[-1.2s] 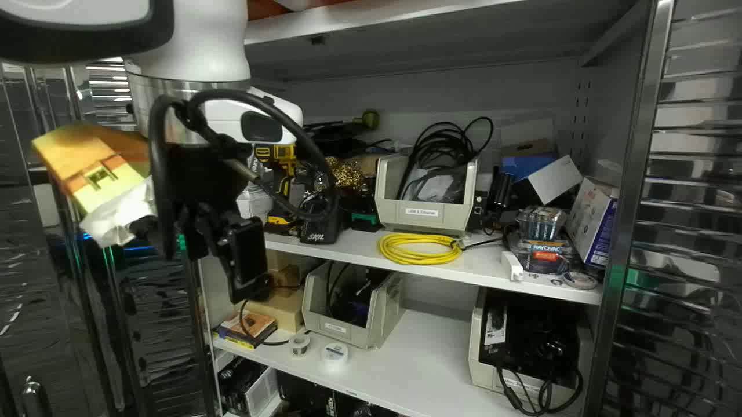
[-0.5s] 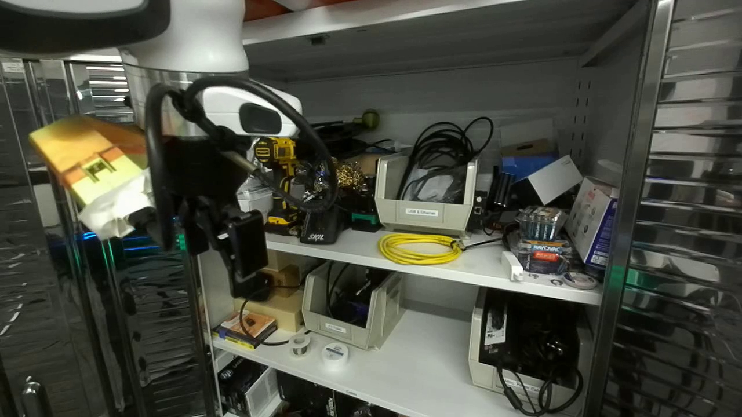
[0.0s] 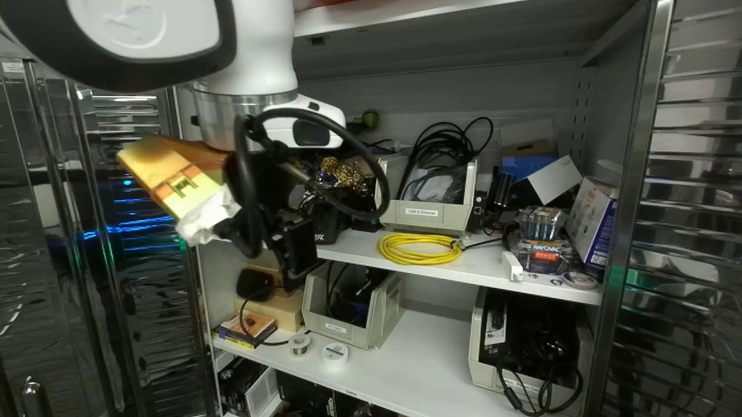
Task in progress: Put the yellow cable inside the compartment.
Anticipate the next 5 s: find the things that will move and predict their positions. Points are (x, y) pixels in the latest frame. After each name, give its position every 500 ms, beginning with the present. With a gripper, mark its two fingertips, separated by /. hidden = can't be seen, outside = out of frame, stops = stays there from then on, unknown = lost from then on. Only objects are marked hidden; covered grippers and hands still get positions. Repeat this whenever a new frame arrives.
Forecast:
coiled yellow cable: (420, 248) (420, 248) (420, 248) (420, 248) (420, 248) (419, 248) (414, 250) (403, 251) (387, 235) (382, 191) (401, 164)
gripper: (293, 286)/(254, 252) (365, 277)/(328, 249) (430, 253)/(393, 232) (455, 257)/(421, 236) (460, 264)/(427, 243) (448, 281)/(416, 260) (431, 275)/(415, 261) (422, 272)/(418, 269) (408, 253)/(405, 250) (403, 195)/(398, 193) (431, 172)/(427, 170)

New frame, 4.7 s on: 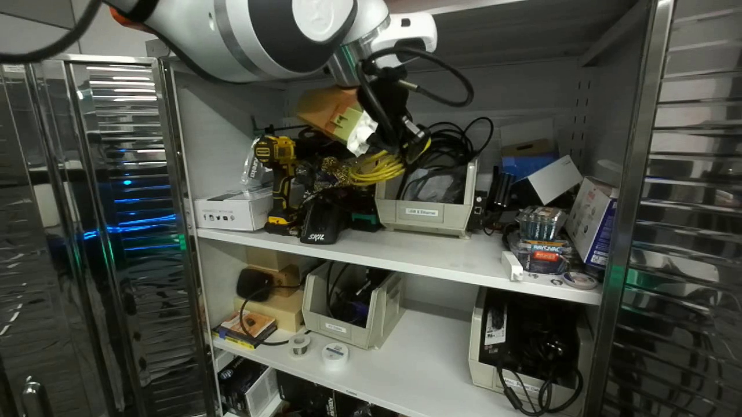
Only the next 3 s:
coiled yellow cable: (383, 166) (417, 163) (440, 152) (435, 156) (428, 177) (427, 184) (425, 188)
gripper: (414, 170)/(409, 167) (444, 191)/(440, 189) (442, 169)/(438, 167) (447, 166)/(443, 164) (439, 175)/(421, 166) (434, 147)/(401, 134) (413, 158)/(376, 143)

